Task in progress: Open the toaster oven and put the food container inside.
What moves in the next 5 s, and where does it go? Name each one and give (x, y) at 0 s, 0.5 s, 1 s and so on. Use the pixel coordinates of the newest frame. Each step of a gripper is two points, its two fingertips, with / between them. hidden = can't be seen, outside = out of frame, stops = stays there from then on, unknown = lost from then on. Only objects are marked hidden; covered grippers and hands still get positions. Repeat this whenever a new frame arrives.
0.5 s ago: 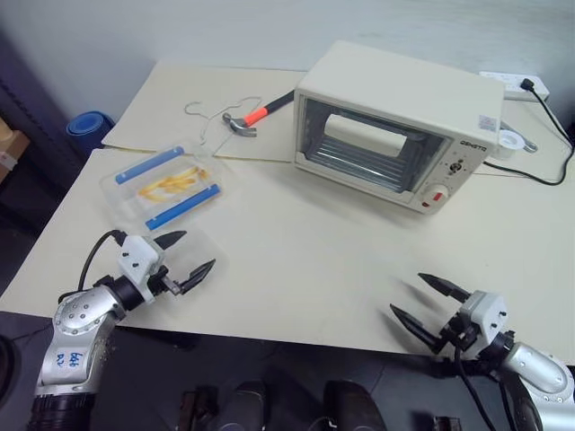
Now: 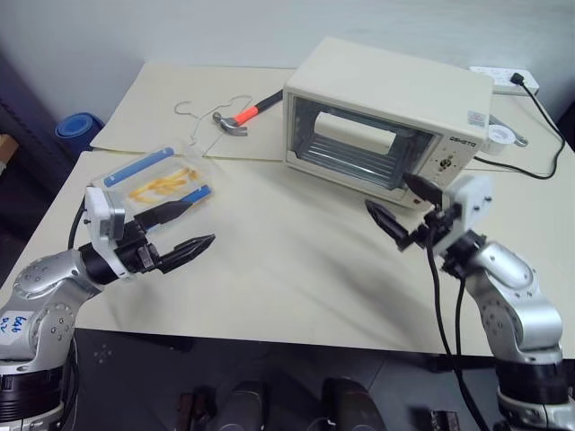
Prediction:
clear food container with blue clips: (155, 187) (151, 188) (148, 189) (150, 188) (151, 188) (138, 192) (155, 187) (137, 191) (141, 187) (181, 171) (268, 181)
glass toaster oven door: (358, 149) (349, 160) (339, 170) (334, 185) (325, 211) (316, 212) (328, 212) (314, 212) stops
left gripper: (193, 202)/(216, 235) (223, 176)/(238, 198) (253, 150)/(261, 162) (287, 145)/(289, 148) (282, 207)/(284, 210) (153, 236)/(181, 243) (29, 246)/(72, 235) (110, 200)/(113, 207) (110, 204)/(112, 209) (142, 178)/(144, 184) (232, 157)/(233, 162)
right gripper: (365, 199)/(403, 174) (353, 216)/(386, 187) (340, 233)/(369, 200) (340, 257)/(364, 221) (410, 280)/(444, 251) (357, 258)/(384, 217) (330, 252)/(349, 206) (325, 252)/(345, 207) (325, 255)/(346, 211) (343, 257)/(366, 215) (358, 263)/(388, 227)

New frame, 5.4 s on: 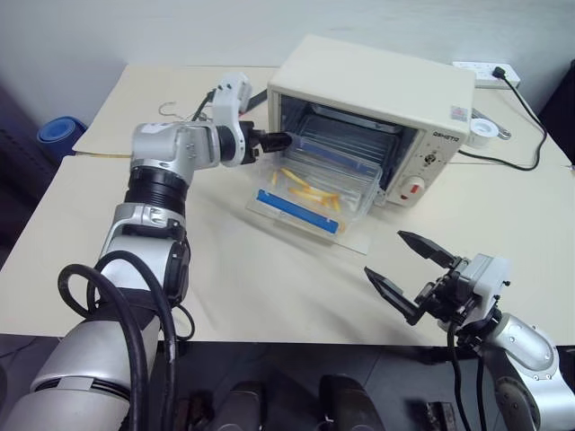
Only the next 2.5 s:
clear food container with blue clips: (319, 185) (331, 186) (330, 162) (334, 141) (330, 142) (329, 144)
glass toaster oven door: (316, 211) (328, 211) (315, 212) (311, 210) (307, 204) (306, 185)
left gripper: (290, 136)/(292, 141) (252, 210)/(253, 219) (297, 183)/(300, 186) (304, 161)/(306, 163) (253, 179)/(264, 200) (200, 188)/(223, 219)
right gripper: (364, 267)/(397, 232) (320, 258)/(324, 251) (332, 201)/(333, 198) (340, 180)/(342, 177) (345, 204)/(346, 201) (351, 206)/(353, 202)

